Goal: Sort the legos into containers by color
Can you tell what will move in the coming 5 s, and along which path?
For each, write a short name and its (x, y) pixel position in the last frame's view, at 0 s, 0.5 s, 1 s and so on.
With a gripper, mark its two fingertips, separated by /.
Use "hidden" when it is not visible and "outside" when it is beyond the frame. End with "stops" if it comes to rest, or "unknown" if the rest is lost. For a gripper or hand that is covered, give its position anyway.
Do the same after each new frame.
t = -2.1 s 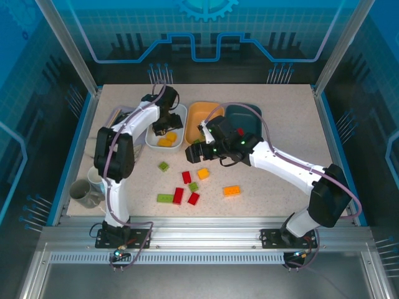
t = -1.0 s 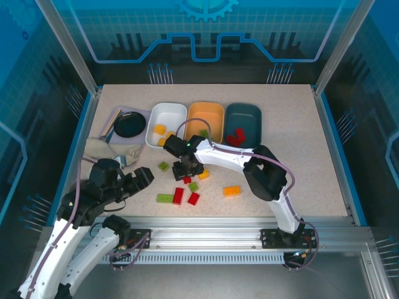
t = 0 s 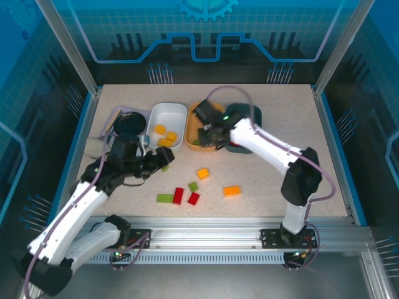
robot's left gripper: (160, 166)/(173, 157) (181, 140)/(195, 131) (188, 134)/(202, 125) (171, 144)/(187, 135) (151, 170)/(165, 161) (155, 171)/(167, 162) (158, 171)/(167, 164) (160, 167)/(166, 163) (186, 131)/(193, 128) (197, 124)/(203, 123) (192, 133)/(199, 132)
robot's right gripper: (204, 142)/(211, 141) (243, 128)/(249, 128) (247, 129)/(254, 129) (237, 123)/(250, 122) (194, 160)/(209, 153) (189, 171)/(202, 162) (189, 173)/(202, 164) (190, 169)/(204, 161) (213, 133)/(229, 133) (220, 125)/(235, 129) (221, 127)/(236, 131)

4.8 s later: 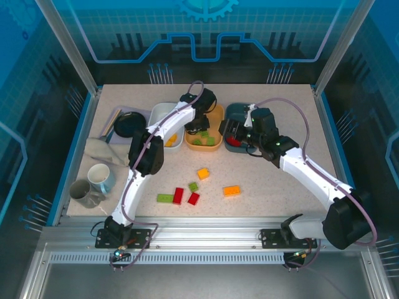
small red lego brick: (193, 199) (193, 199) (193, 199) (193, 199) (193, 199) (193, 199) (193, 199) (199, 190) (209, 177) (231, 130) (238, 122)
robot's left gripper: (193, 131)/(199, 130) (191, 134)/(202, 132) (192, 112)/(206, 107) (167, 159)/(183, 153) (156, 182)/(171, 176) (151, 188)/(166, 181) (151, 189)/(165, 181) (151, 189)/(165, 182) (161, 182)/(176, 176) (192, 143)/(206, 136) (207, 129)/(222, 122)
robot's right gripper: (221, 126)/(236, 131) (222, 129)/(237, 134) (225, 140)/(241, 141) (225, 181)/(245, 177) (212, 191)/(229, 185) (187, 197)/(204, 190) (187, 198)/(203, 198) (192, 198)/(202, 199) (204, 183)/(210, 184) (231, 123)/(236, 124) (235, 120)/(240, 121)

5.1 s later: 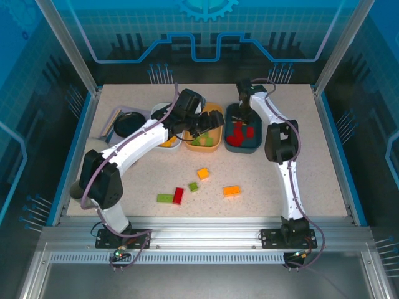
small yellow lego brick: (203, 174) (203, 174) (203, 174) (204, 174) (206, 172) (199, 158) (176, 125) (174, 124) (174, 125) stops
robot's left gripper: (208, 130)/(222, 123) (199, 146)/(215, 140) (195, 173)/(213, 168) (198, 174)/(211, 171) (202, 176)/(210, 174) (199, 160)/(208, 158) (171, 123)/(179, 119) (170, 126)/(178, 124) (168, 128)/(179, 124) (158, 123)/(173, 116) (149, 178)/(165, 170)
robot's right gripper: (235, 122)/(240, 123) (230, 109)/(246, 111) (223, 184)/(239, 178) (225, 190)/(241, 184) (226, 186)/(242, 181) (225, 178)/(240, 172) (200, 139)/(217, 135) (202, 126)/(219, 126) (204, 133)/(222, 131) (204, 147)/(222, 140) (193, 182)/(209, 170)

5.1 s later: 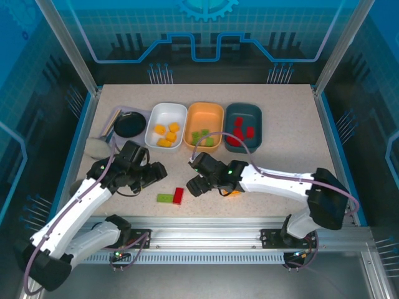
robot's left gripper: (148, 183)/(163, 175) (145, 192)/(159, 182) (145, 193)/(158, 183) (151, 180)/(165, 169) (157, 143)/(170, 130) (158, 140)/(171, 128) (159, 154)/(173, 145) (166, 177)/(182, 172) (213, 182)/(228, 190) (231, 182)/(241, 197) (228, 186)/(235, 196)
robot's right gripper: (193, 185)/(208, 174) (187, 187)/(199, 179) (193, 190)/(201, 185) (193, 162)/(199, 159) (197, 121)/(203, 120) (195, 126)/(204, 125) (194, 118)/(206, 116) (200, 151)/(213, 146) (237, 172)/(255, 168) (254, 176)/(273, 174) (253, 176)/(272, 174)

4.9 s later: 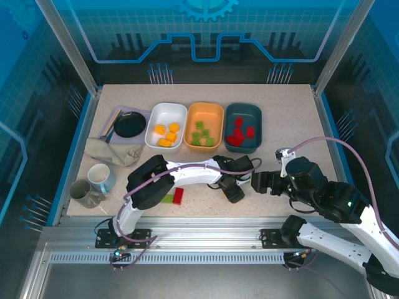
long orange lego brick: (231, 191) (230, 191) hidden (171, 116) (166, 116) (166, 120) stops
long red lego brick: (178, 196) (178, 196) (178, 196) (178, 196) (178, 196) (178, 196) (178, 196) (178, 196) (178, 196) (178, 195) (185, 187)
robot's left gripper: (229, 186)/(236, 198) (229, 187)/(233, 192) (209, 150)/(215, 153) (171, 118)/(177, 117) (163, 114)/(169, 114) (161, 120)/(171, 118) (151, 114)/(167, 109) (141, 179)/(159, 172) (134, 196)/(151, 188) (134, 197)/(151, 190) (136, 194)/(152, 186)
robot's right gripper: (253, 176)/(272, 174) (252, 174)/(271, 172) (231, 165)/(248, 160) (198, 134)/(212, 132) (191, 119)/(205, 119) (194, 127)/(208, 126) (187, 150)/(204, 146) (173, 186)/(191, 186) (170, 192)/(187, 196) (174, 194)/(185, 197) (178, 191)/(184, 192)

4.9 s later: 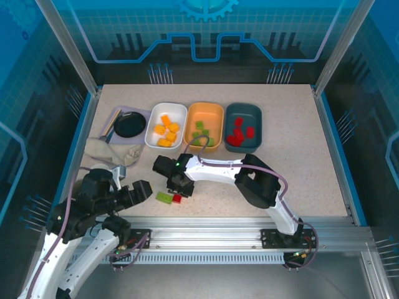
long red lego brick: (178, 195) (213, 153) (240, 124) (249, 121) (249, 122) (249, 123) (249, 123) (249, 123) (249, 123) (249, 123) hidden
long green lego brick: (165, 198) (165, 198) (165, 198) (165, 198) (165, 198) (165, 198) (165, 198) (165, 197) (166, 192) (180, 166) (213, 119)
robot's left gripper: (135, 196)/(151, 188) (151, 177)/(167, 168) (185, 135)/(201, 126) (204, 117)/(220, 108) (191, 125)/(208, 116) (152, 193)/(167, 178) (160, 205)/(169, 189) (165, 204)/(171, 191) (164, 202)/(169, 195) (182, 157)/(188, 151) (212, 121)/(219, 117)
robot's right gripper: (177, 192)/(183, 194) (201, 157)/(207, 159) (241, 119)/(247, 120) (247, 119)/(253, 120) (240, 111)/(252, 113) (201, 151)/(214, 145) (198, 192)/(209, 179) (199, 189)/(210, 177) (200, 188)/(211, 176) (212, 152)/(226, 145) (229, 119)/(245, 121)

